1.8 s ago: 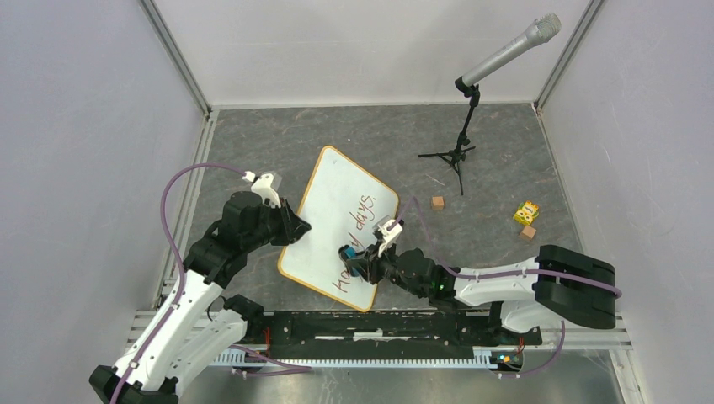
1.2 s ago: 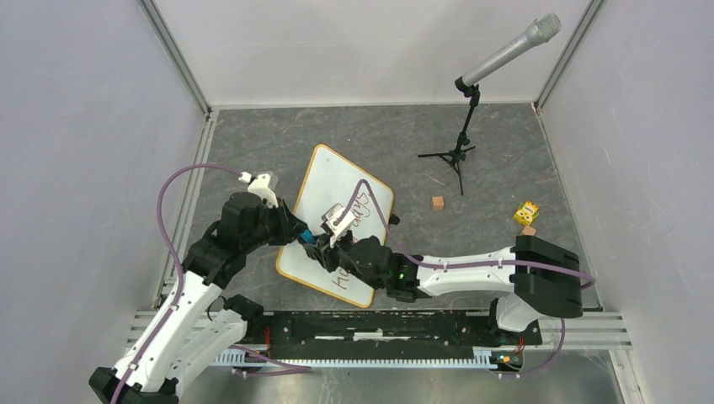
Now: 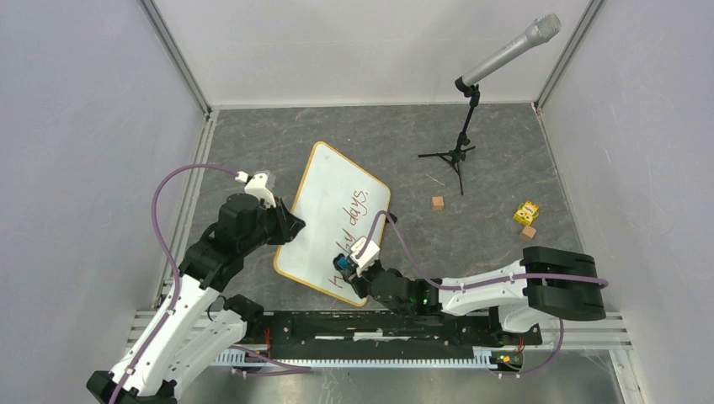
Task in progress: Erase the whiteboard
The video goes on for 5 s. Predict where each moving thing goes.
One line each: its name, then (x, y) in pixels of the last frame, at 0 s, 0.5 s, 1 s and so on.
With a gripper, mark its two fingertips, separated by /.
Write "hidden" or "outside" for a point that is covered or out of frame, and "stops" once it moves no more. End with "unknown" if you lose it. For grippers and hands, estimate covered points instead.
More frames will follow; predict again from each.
blue eraser: (344, 267) (345, 271) (348, 278) (322, 277) (356, 290) (329, 267) (340, 257) (354, 248) (338, 241) (358, 240) (349, 233)
robot's right gripper: (340, 269)/(344, 266) (342, 273)/(345, 269) (344, 282)/(347, 278) (315, 278)/(318, 274) (358, 292)/(361, 289) (330, 270)/(333, 266) (353, 252)/(356, 250) (351, 247)/(354, 245) (345, 241)/(348, 238) (361, 242)/(364, 239) (344, 229)/(347, 227)

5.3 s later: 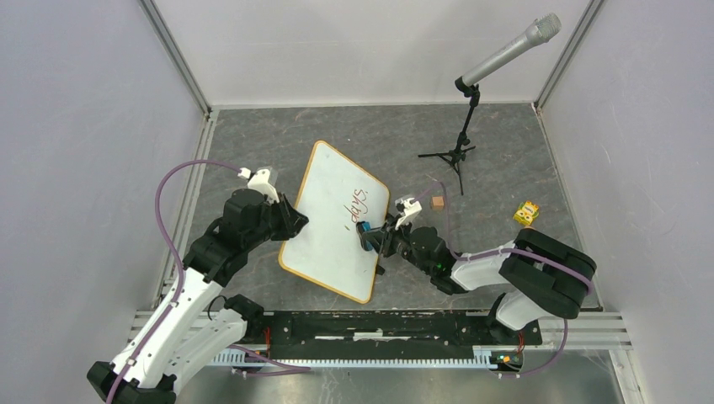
blue eraser: (365, 234) (322, 219) (330, 208) (345, 203) (349, 197) (353, 192) (363, 191) (368, 189) (372, 188) (348, 197) (352, 222)
robot's right gripper: (363, 233)/(366, 231) (323, 217)/(325, 215) (365, 222)/(368, 221) (327, 193)/(329, 192) (367, 206)/(370, 206) (330, 179)/(332, 178) (373, 192)/(376, 192) (335, 169)/(337, 168) (373, 185)/(375, 185) (321, 172)/(324, 171) (353, 221)/(356, 220)

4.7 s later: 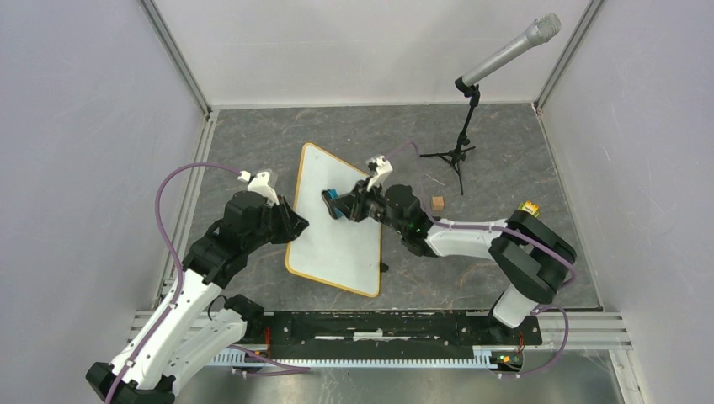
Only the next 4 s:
blue eraser: (332, 203) (369, 240) (373, 254) hidden hidden hidden (442, 229) hidden hidden
robot's left gripper: (303, 223)/(307, 222) (303, 224)/(307, 223) (303, 227)/(307, 226) (296, 232)/(315, 231) (288, 229)/(313, 229) (272, 222)/(301, 220) (261, 214)/(289, 213) (284, 202)/(309, 208) (255, 188)/(283, 202)
robot's right gripper: (332, 200)/(334, 199) (368, 239)/(370, 238) (372, 252)/(375, 250) (441, 239)/(445, 238) (437, 251)/(447, 249) (427, 243)/(456, 235) (419, 240)/(447, 229) (418, 237)/(446, 226) (450, 207)/(483, 196)

